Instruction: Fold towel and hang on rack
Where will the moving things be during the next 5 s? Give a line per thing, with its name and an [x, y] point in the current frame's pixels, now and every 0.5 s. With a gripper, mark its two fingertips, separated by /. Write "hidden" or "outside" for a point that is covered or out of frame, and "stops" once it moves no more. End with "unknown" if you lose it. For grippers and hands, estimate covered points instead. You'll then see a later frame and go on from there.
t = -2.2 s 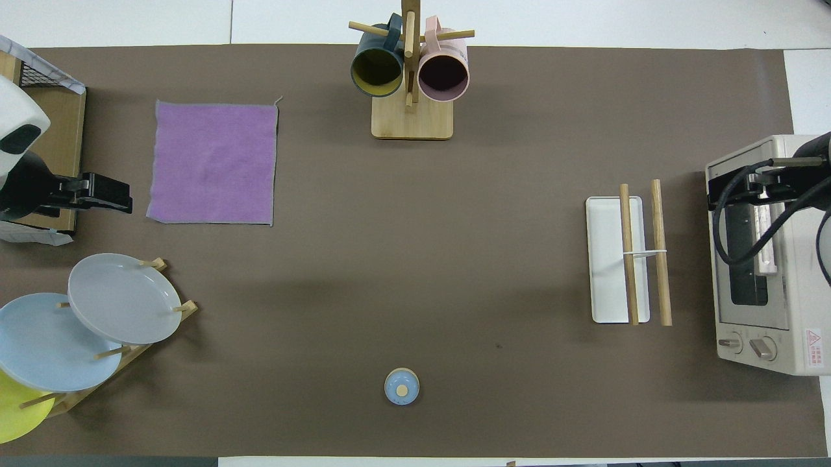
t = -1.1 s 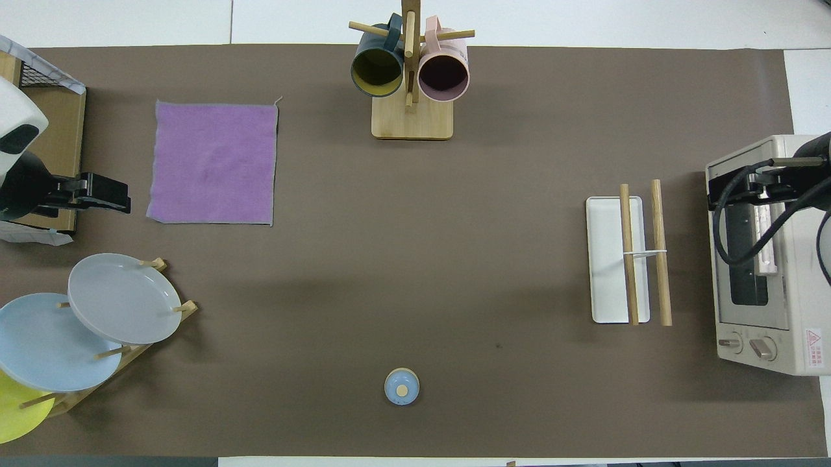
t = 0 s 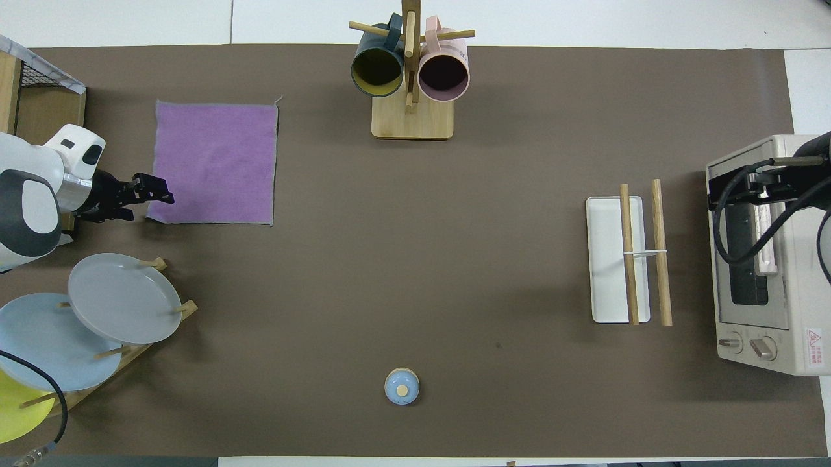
purple and grey towel: [214, 163] [214, 163] [214, 163] [214, 163] [214, 163] [214, 163] [216, 163] [227, 164] [248, 168] stops
robot's left gripper: [166, 196]/[129, 213] [168, 207]/[138, 221] [158, 208]/[136, 219] [159, 207]/[144, 216] [158, 209]/[147, 216] [154, 212]/[153, 213] [158, 204]/[157, 204] [232, 207]/[231, 207] [253, 225]/[252, 225] [248, 210]/[247, 210] [261, 213]/[260, 212]

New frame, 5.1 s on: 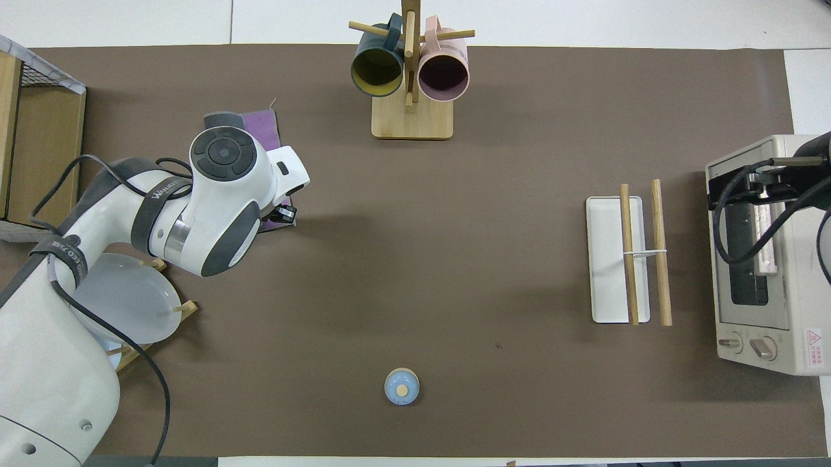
purple and grey towel: [249, 173] [249, 173] [249, 173] [249, 173] [249, 173] [250, 173] [251, 173] [241, 187] [233, 207] [263, 209] [304, 219]
robot's left gripper: [263, 214]/[262, 213] [279, 220]/[254, 216] [235, 198]/[192, 201] [235, 203]/[201, 209] [236, 198]/[214, 203] [229, 201]/[227, 202] [229, 200]/[229, 200] [209, 189]/[208, 190] [217, 187]/[216, 188] [246, 190]/[245, 192] [292, 194]/[292, 195]
robot's right gripper: [787, 203]/[715, 201] [787, 203]/[715, 201] [787, 203]/[715, 201] [788, 203]/[715, 201] [787, 203]/[715, 201] [787, 203]/[715, 201] [779, 203]/[707, 202] [705, 206]/[648, 184] [596, 203]/[565, 145] [501, 204]/[500, 131] [411, 236]/[413, 166]

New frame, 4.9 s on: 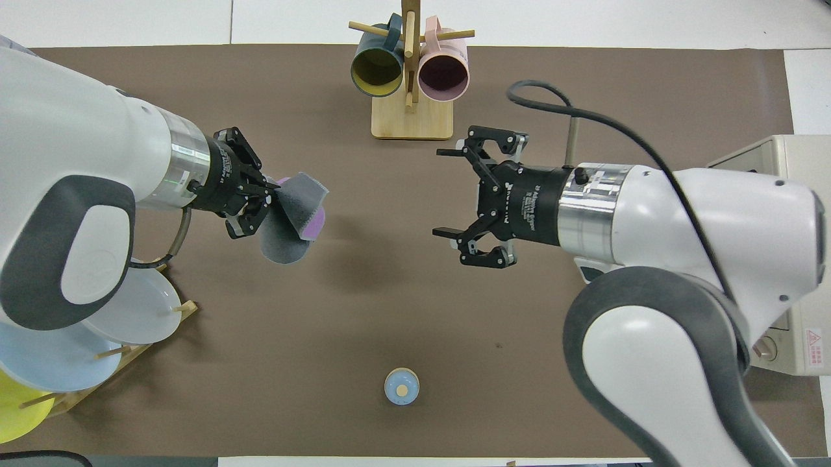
purple and grey towel: [293, 217] [351, 230] [358, 233] [358, 233] [364, 236] [397, 244] [449, 252] [577, 254] [623, 239] [639, 234] [635, 237]
robot's left gripper: [282, 192]/[282, 194] [329, 202]/[329, 204] [337, 207]/[337, 208] [337, 207]/[337, 208] [337, 207]/[338, 208] [331, 191]/[351, 231] [283, 159]/[304, 222] [193, 131]/[183, 195] [154, 140]/[110, 182] [122, 173]/[59, 189] [116, 202]/[48, 212]
robot's right gripper: [422, 232]/[425, 162] [361, 258]/[359, 193] [374, 246]/[370, 187] [371, 212]/[370, 198] [368, 213]/[368, 212] [404, 228]/[403, 227] [523, 227]/[522, 226] [683, 218]/[681, 218] [729, 219]/[728, 219] [728, 231]/[719, 233] [743, 230]/[717, 236]

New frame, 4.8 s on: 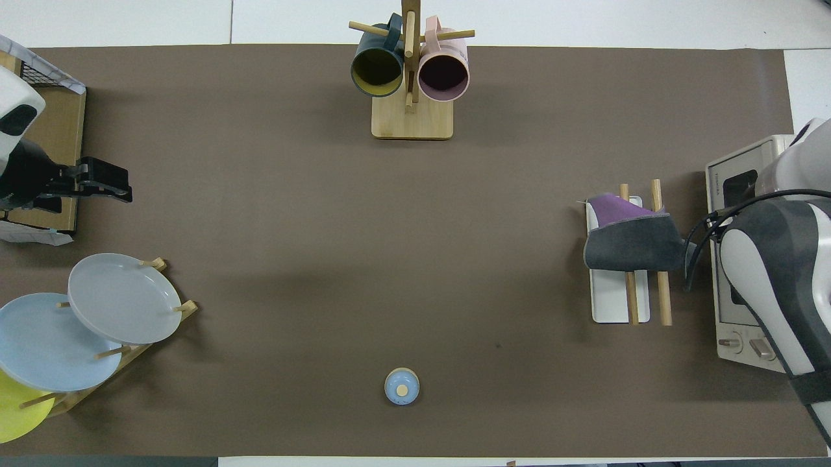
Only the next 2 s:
robot's right gripper: [738, 232]/[720, 235] [771, 212]/[711, 225] [785, 198]/[717, 209] [776, 189]/[708, 197] [783, 177]/[713, 185]

